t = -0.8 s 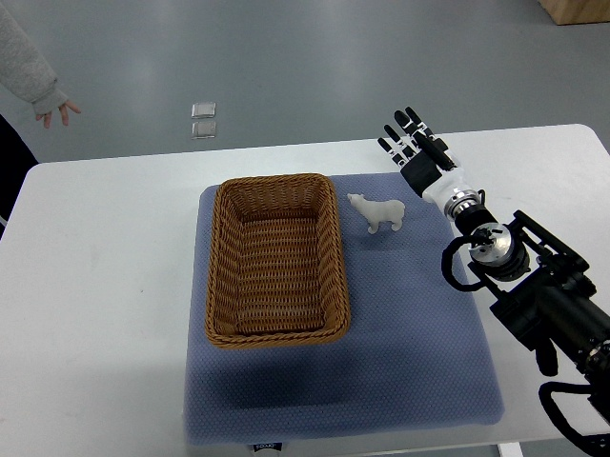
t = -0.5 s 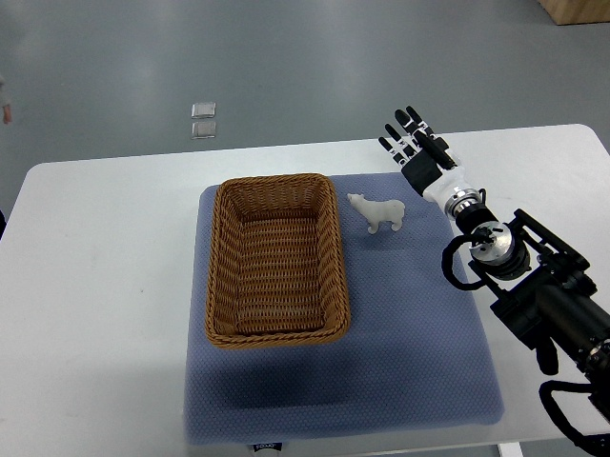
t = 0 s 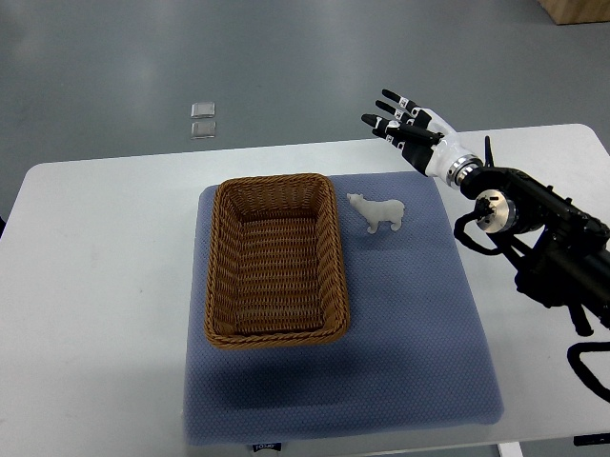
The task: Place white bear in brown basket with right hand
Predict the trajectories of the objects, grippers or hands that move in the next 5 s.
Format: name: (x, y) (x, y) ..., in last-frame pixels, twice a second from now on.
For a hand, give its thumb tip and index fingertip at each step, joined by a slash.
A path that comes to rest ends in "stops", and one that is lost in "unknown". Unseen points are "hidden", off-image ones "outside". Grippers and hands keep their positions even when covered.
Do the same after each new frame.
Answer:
white toy bear: (377, 212) (377, 212) (377, 212) (377, 212) (378, 212) (383, 200) (387, 137) (339, 100) (254, 189) (276, 206) (274, 226)
right robot hand: (364, 118)/(384, 92) (369, 158)/(362, 118) (373, 195)/(345, 145) (372, 220)/(348, 174) (372, 229)/(353, 192) (376, 217)/(363, 186) (379, 155)/(369, 126) (335, 121)/(319, 89) (257, 209)/(234, 179) (275, 225)/(261, 195) (274, 246)/(261, 214)

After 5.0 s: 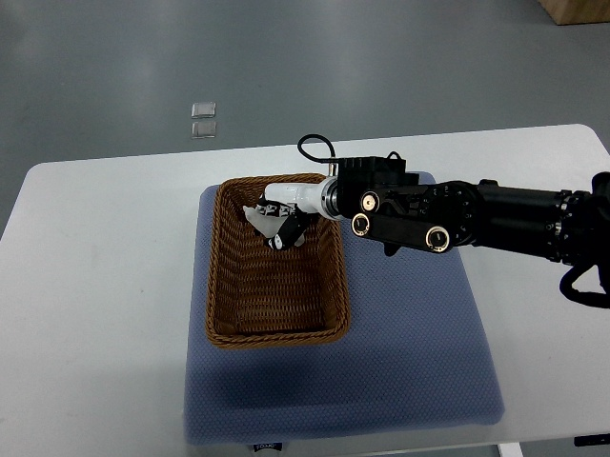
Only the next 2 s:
white toy bear: (274, 226) (268, 226) (261, 227) (254, 228) (254, 228)
right robot hand: (274, 246)/(261, 214) (262, 238)/(244, 200) (250, 230)/(226, 186) (238, 223)/(209, 171) (314, 70)/(326, 29)

